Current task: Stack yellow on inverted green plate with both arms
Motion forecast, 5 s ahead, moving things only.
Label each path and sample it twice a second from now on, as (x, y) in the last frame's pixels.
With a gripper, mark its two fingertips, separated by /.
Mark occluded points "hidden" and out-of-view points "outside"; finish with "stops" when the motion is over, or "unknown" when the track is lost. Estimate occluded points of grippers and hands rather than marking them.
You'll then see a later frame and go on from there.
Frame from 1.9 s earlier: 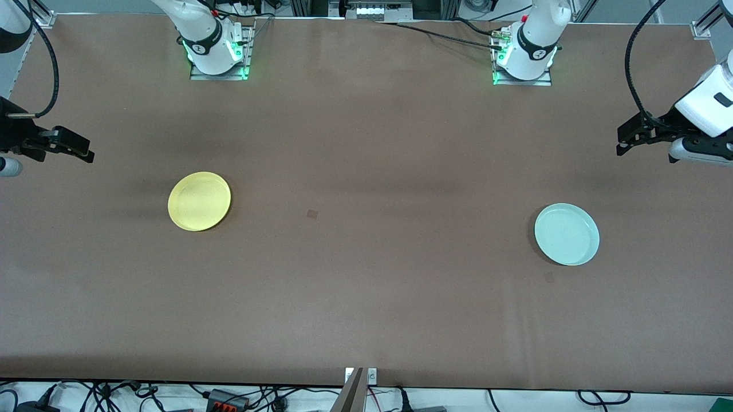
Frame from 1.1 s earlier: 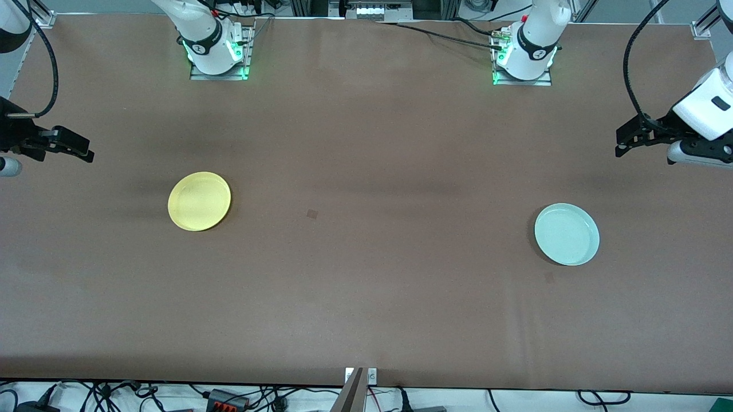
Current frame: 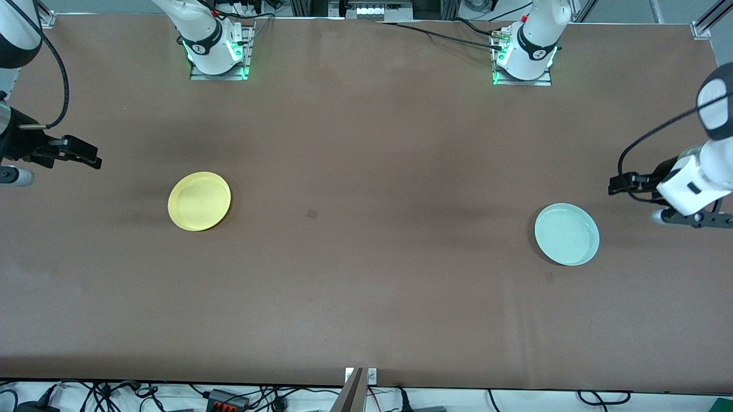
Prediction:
pale green plate: (567, 235) (567, 235) (567, 235) (567, 235) (567, 235) (570, 240) (538, 225) (492, 214) (451, 209) (446, 209) (444, 209)
robot's left gripper: (612, 190)/(651, 194) (600, 222)/(634, 226) (602, 234)/(629, 239) (588, 236)/(611, 238) (591, 235)/(596, 236) (601, 243)/(601, 243) (610, 238)/(611, 239) (510, 204)/(511, 204) (467, 193)/(468, 192) (464, 189)/(465, 189) (462, 187)/(463, 187)
robot's right gripper: (53, 164)/(97, 164) (56, 167)/(100, 167) (57, 166)/(100, 166) (58, 166)/(101, 167) (53, 164)/(97, 165) (48, 164)/(92, 164) (33, 150)/(81, 151) (52, 160)/(96, 161) (66, 165)/(108, 165) (105, 180)/(141, 180) (137, 193)/(169, 194)

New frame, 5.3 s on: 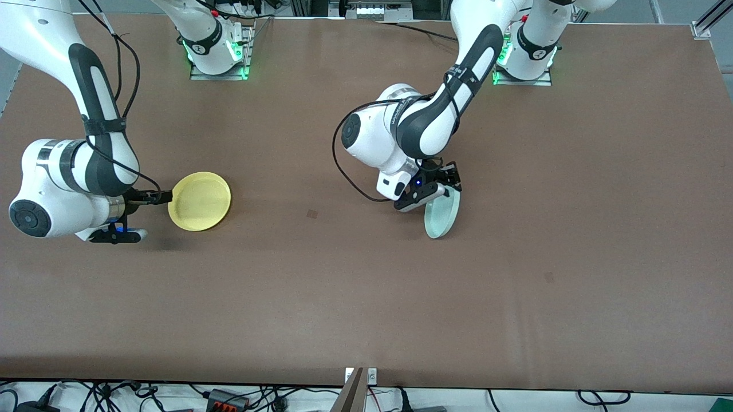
yellow plate: (199, 201) (199, 201) (199, 201) (199, 201) (200, 201) (202, 201) (212, 208) (231, 214) (315, 212) (373, 201) (381, 201)
pale green plate: (442, 209) (415, 205) (391, 210) stops
robot's left gripper: (450, 192)/(459, 188) (380, 192)/(411, 184) (359, 200)/(392, 193) (434, 215)/(472, 210) (518, 194)/(562, 192) (587, 180)/(632, 180) (612, 152)/(656, 155) (605, 145)/(651, 149) (600, 147)/(646, 152) stops
robot's right gripper: (138, 193)/(169, 194) (146, 196)/(176, 197) (150, 196)/(179, 197) (158, 196)/(184, 196) (165, 196)/(180, 196) (172, 196)/(173, 196) (165, 201)/(166, 201) (194, 207)/(195, 207) (281, 201)/(282, 201) (341, 189)/(342, 189) (350, 189)/(351, 190)

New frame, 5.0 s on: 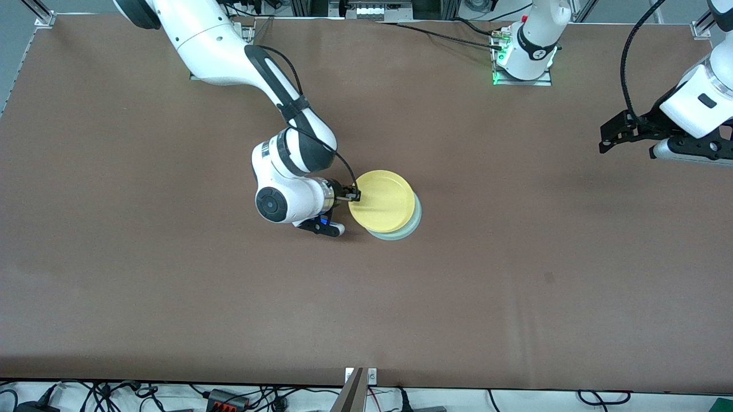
robot's right gripper: (350, 189)/(351, 189) (353, 193)/(353, 193) (355, 195)/(356, 195) (359, 195)/(359, 195) (359, 195)/(360, 195) (360, 193)/(362, 193) (351, 194)/(371, 198) (302, 201)/(335, 202) (213, 199)/(249, 198) (129, 208)/(168, 215) (42, 201)/(85, 207)

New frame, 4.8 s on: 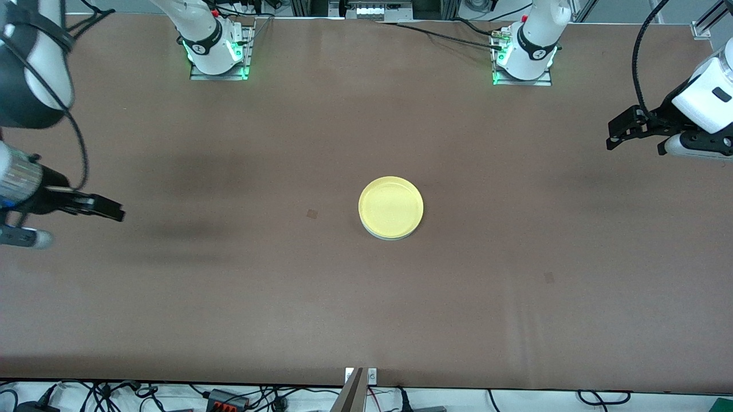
robot's right gripper: (81, 211)/(121, 217) (13, 185)/(58, 191) (29, 169)/(74, 173) (44, 151)/(87, 154) (34, 150)/(79, 153) (34, 152)/(80, 155) (35, 152)/(80, 155) (38, 149)/(83, 152) (41, 146)/(86, 149) stops

